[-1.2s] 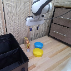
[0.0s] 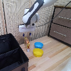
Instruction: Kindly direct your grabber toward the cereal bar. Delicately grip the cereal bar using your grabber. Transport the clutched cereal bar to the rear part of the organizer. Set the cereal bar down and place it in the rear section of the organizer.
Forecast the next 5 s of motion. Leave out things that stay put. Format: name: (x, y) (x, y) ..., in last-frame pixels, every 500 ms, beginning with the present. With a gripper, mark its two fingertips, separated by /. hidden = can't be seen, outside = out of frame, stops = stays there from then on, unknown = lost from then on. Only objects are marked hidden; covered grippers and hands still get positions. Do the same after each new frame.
yellow granola bar box: (27, 44) (27, 44) (27, 44) (27, 44) (28, 40) (29, 32) (28, 25) (26, 22) (23, 21) (17, 24) (13, 26)
gripper: (30, 35)/(24, 36) (31, 39)/(25, 40) (30, 43)/(24, 44) (28, 43)/(26, 43) (28, 38)/(27, 39) (30, 31)/(28, 31) (30, 24)/(28, 24) (29, 19)/(27, 19) (25, 19)/(23, 19) (19, 22)/(17, 21) (12, 26)/(10, 25)

